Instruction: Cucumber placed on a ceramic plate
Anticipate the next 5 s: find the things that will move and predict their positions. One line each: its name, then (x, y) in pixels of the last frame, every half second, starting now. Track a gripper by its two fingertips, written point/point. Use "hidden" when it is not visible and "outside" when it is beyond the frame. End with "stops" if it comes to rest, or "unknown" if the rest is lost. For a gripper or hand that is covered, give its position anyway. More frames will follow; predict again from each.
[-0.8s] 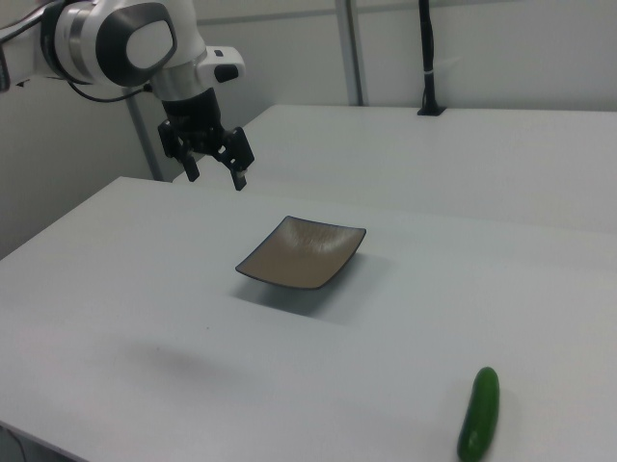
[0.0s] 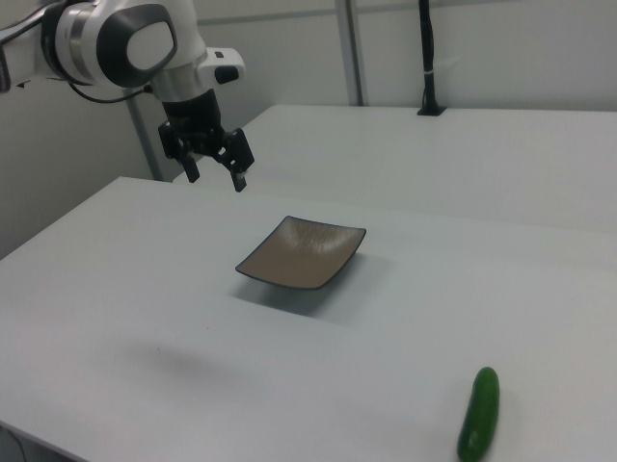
green cucumber: (480, 416) (480, 416) (480, 416) (480, 416) (480, 416) (480, 416) (480, 416) (478, 415) (476, 412) (472, 390) (408, 336)
gripper: (240, 189)/(197, 181) (240, 202)/(191, 199) (281, 218)/(229, 212) (384, 255)/(328, 246) (452, 327)/(396, 316) (485, 378)/(429, 367) (502, 407)/(445, 397) (502, 419)/(454, 411) (495, 422)/(467, 419) (495, 405)/(467, 403) (417, 312)/(390, 311)

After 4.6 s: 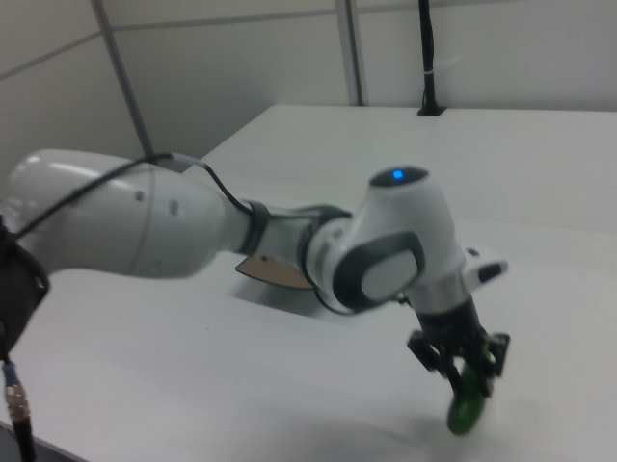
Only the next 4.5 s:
green cucumber: (471, 387) (397, 327) (322, 267) (279, 228) (288, 224) (296, 227) (302, 241) (306, 249) stops
gripper: (491, 395)/(463, 393) (402, 300)/(376, 298) (326, 254)/(300, 252) (284, 224)/(262, 220) (299, 210)/(280, 206) (309, 232)/(291, 228) (313, 249)/(296, 245) (320, 247)/(289, 240) (308, 217)/(269, 208) (263, 186)/(220, 174)

